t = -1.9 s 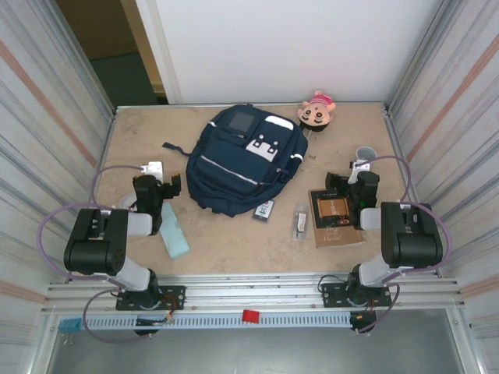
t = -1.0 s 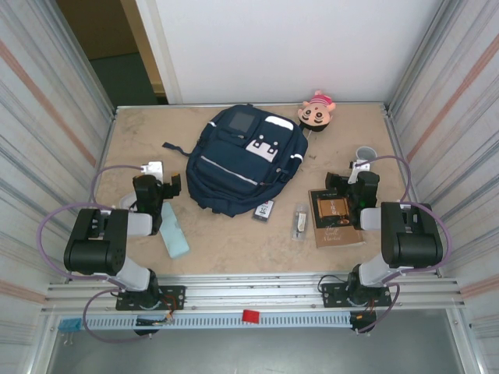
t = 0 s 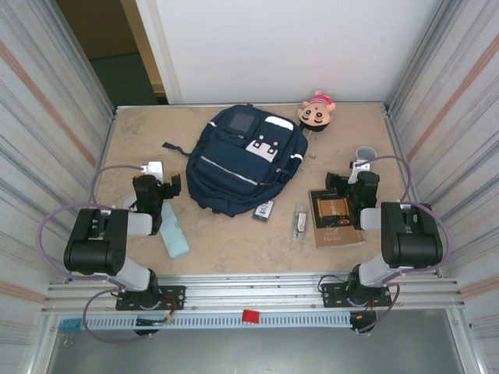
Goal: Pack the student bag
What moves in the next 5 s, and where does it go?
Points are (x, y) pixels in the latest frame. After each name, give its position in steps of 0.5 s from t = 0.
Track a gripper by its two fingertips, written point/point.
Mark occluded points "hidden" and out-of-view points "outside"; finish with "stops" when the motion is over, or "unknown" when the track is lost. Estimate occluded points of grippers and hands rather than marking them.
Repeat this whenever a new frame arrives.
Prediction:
navy blue backpack: (246, 160) (246, 160) (246, 160) (246, 160) (246, 161) (237, 167) (225, 176) (225, 176) (225, 173) (224, 174) (222, 181)
robot's left gripper: (145, 174)/(172, 173) (145, 174)/(172, 173) (146, 173)/(173, 173) (170, 150)/(191, 148) (188, 179)/(197, 177) (188, 202)/(193, 200) (178, 184)/(196, 184) (220, 180)/(225, 201) (228, 183)/(228, 206) (228, 185)/(228, 186) (217, 184)/(217, 184)
robot's right gripper: (332, 173)/(358, 175) (332, 173)/(358, 175) (335, 156)/(361, 158) (277, 154)/(297, 156) (267, 181)/(284, 186) (260, 185)/(275, 190) (263, 181)/(281, 186) (271, 190)/(289, 195) (272, 193)/(289, 197) (278, 190)/(295, 193) (274, 188)/(289, 184)

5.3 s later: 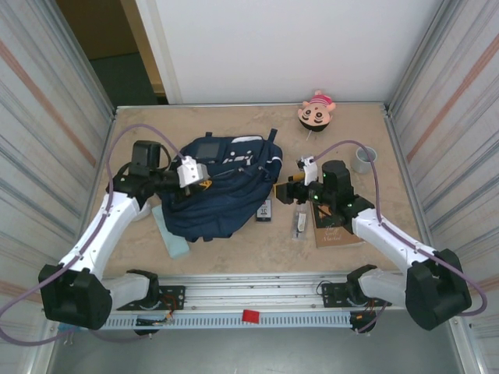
navy blue backpack: (221, 185) (219, 187) (219, 188) (218, 185) (219, 185) (220, 185) (218, 184) (219, 183) (220, 180) (220, 177) (220, 174)
robot's left gripper: (210, 179)/(210, 180) (206, 178)/(206, 179) (205, 174)/(205, 175) (204, 173)/(204, 174) (204, 174)/(204, 175) (204, 174)/(204, 175) (203, 169)/(203, 170) (204, 168)/(204, 169) (212, 167)/(213, 168) (214, 165)/(214, 166) (224, 162)/(225, 163)
robot's right gripper: (274, 186)/(288, 179) (270, 193)/(280, 185) (271, 190)/(271, 190) (269, 192)/(274, 186) (270, 189)/(276, 183) (269, 183)/(269, 182) (261, 191)/(261, 190) (254, 199)/(254, 198) (248, 197)/(248, 196) (250, 198)/(250, 198) (237, 200)/(237, 200)

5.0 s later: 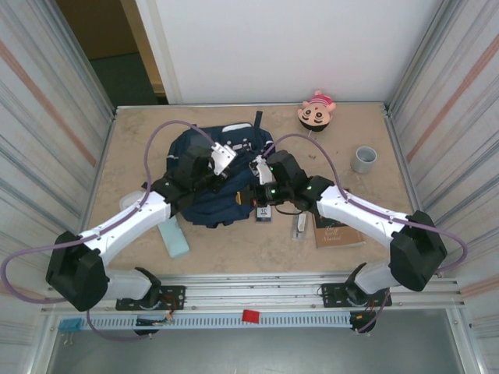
navy blue backpack: (220, 174) (216, 174) (215, 178) (214, 183) (214, 184) (214, 184) (212, 182) (210, 182) (208, 181) stops
robot's left gripper: (224, 162)/(225, 163) (224, 165)/(224, 165) (224, 167)/(225, 168) (217, 173)/(218, 174) (218, 178)/(218, 178) (219, 173)/(220, 173) (208, 152)/(217, 159) (202, 197)/(217, 200) (206, 210)/(220, 210) (210, 212)/(215, 212) (216, 210)/(217, 209)
robot's right gripper: (237, 200)/(237, 200) (239, 197)/(239, 197) (224, 203)/(225, 204) (230, 191)/(243, 199) (239, 183)/(251, 196) (238, 181)/(249, 193) (232, 177)/(233, 177) (228, 176)/(228, 176) (224, 176)/(224, 176) stops

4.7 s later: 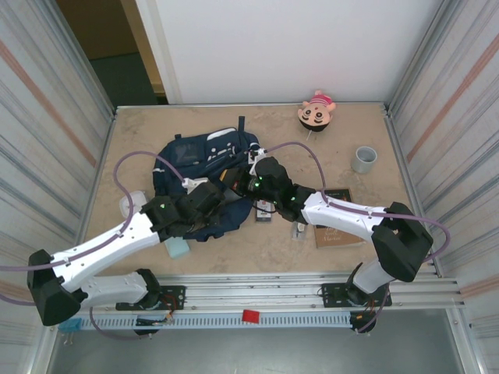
navy blue backpack: (205, 182) (207, 181) (215, 179) (219, 178) (224, 178) (231, 178) (235, 178) (243, 176) (251, 177) stops
robot's left gripper: (212, 211)/(213, 211) (214, 209)/(215, 209) (206, 213)/(207, 213) (221, 211)/(222, 211) (218, 201)/(218, 201) (215, 205)/(216, 205) (219, 202)/(220, 202) (211, 189)/(211, 189) (216, 187)/(216, 187) (215, 192)/(215, 192) (225, 203)/(225, 203)
robot's right gripper: (221, 177)/(221, 177) (227, 176)/(228, 176) (240, 167)/(241, 168) (233, 180)/(239, 187) (250, 169)/(251, 170) (252, 160)/(261, 169) (242, 182)/(245, 185) (248, 158)/(248, 159) (257, 151)/(257, 152) (258, 156)/(258, 156) (254, 153)/(261, 159)

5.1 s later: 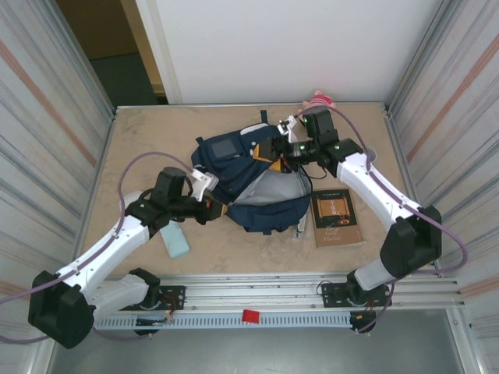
navy blue backpack: (255, 178) (252, 178) (257, 184) (260, 185) (260, 185) (260, 185) (260, 185) (263, 186) (256, 185) (254, 184) (259, 178)
robot's left gripper: (226, 206)/(226, 206) (222, 208)/(222, 208) (211, 196)/(212, 196) (217, 203)/(228, 208) (228, 202)/(239, 206) (237, 204)/(237, 204) (232, 201)/(232, 202) (250, 214)/(250, 214) (249, 221)/(250, 221) (256, 220)/(256, 221) (249, 212)/(249, 213)
robot's right gripper: (253, 155)/(261, 163) (259, 169)/(259, 170) (259, 153)/(259, 153) (263, 156)/(263, 156) (260, 158)/(261, 158) (261, 157)/(262, 157) (262, 154)/(262, 155) (263, 170)/(263, 171) (280, 191)/(290, 199) (271, 199)/(279, 210) (274, 182)/(275, 183)

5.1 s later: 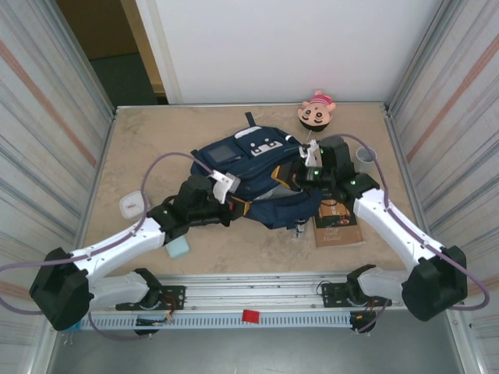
navy blue backpack: (260, 177) (264, 176) (264, 178) (264, 181) (262, 184) (260, 186) (260, 187) (259, 185) (253, 183) (249, 183) (245, 184)
robot's left gripper: (246, 204)/(247, 204) (238, 194)/(239, 194) (240, 200)/(251, 216) (248, 206)/(250, 224) (249, 207)/(249, 208) (248, 217)/(248, 218) (253, 220)/(253, 220) (255, 218)/(255, 218) (255, 217)/(255, 217) (242, 214)/(243, 214) (240, 217)/(240, 218)
robot's right gripper: (273, 175)/(274, 176) (272, 172)/(272, 172) (272, 173)/(272, 173) (270, 176)/(271, 176) (273, 159)/(275, 161) (292, 191)/(303, 196) (294, 218)/(307, 219) (267, 219)/(277, 219) (276, 213)/(278, 214) (311, 201)/(312, 201) (279, 202)/(290, 207)

